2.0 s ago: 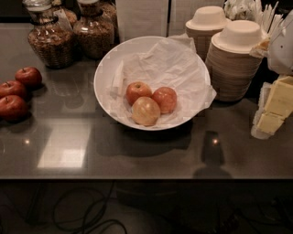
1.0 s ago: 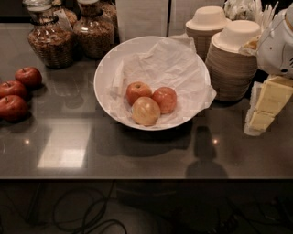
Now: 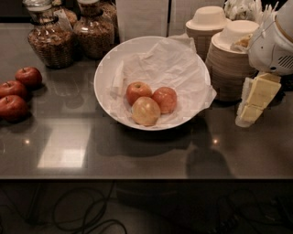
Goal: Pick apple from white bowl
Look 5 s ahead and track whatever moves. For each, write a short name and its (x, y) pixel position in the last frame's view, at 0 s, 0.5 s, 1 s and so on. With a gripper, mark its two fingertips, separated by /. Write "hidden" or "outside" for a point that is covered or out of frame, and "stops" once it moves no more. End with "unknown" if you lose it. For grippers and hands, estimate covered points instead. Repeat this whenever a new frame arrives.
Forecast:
robot gripper: (242, 124)/(232, 48) (220, 117)/(209, 45) (202, 114)/(191, 45) (196, 113)/(185, 49) (187, 112)/(177, 57) (183, 113)/(170, 62) (179, 114)/(164, 64) (177, 115)/(163, 68) (177, 117)/(162, 74) (177, 116)/(161, 72) (174, 115)/(161, 76)

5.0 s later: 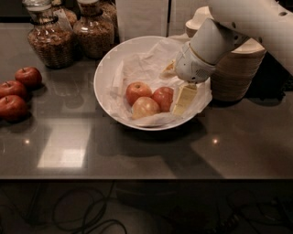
red apple: (164, 100) (164, 100) (164, 100) (164, 100) (164, 100) (164, 100) (164, 100) (164, 100) (165, 100) (166, 100) (169, 96)
robot gripper: (174, 115)/(161, 76) (175, 115)/(162, 72) (175, 114)/(162, 67) (174, 112)/(163, 67) (170, 106)/(161, 76) (170, 108)/(160, 79) (168, 112)/(159, 83) (166, 113)/(158, 86) (166, 113)/(159, 87) (168, 113)/(160, 86) (171, 109)/(162, 81)

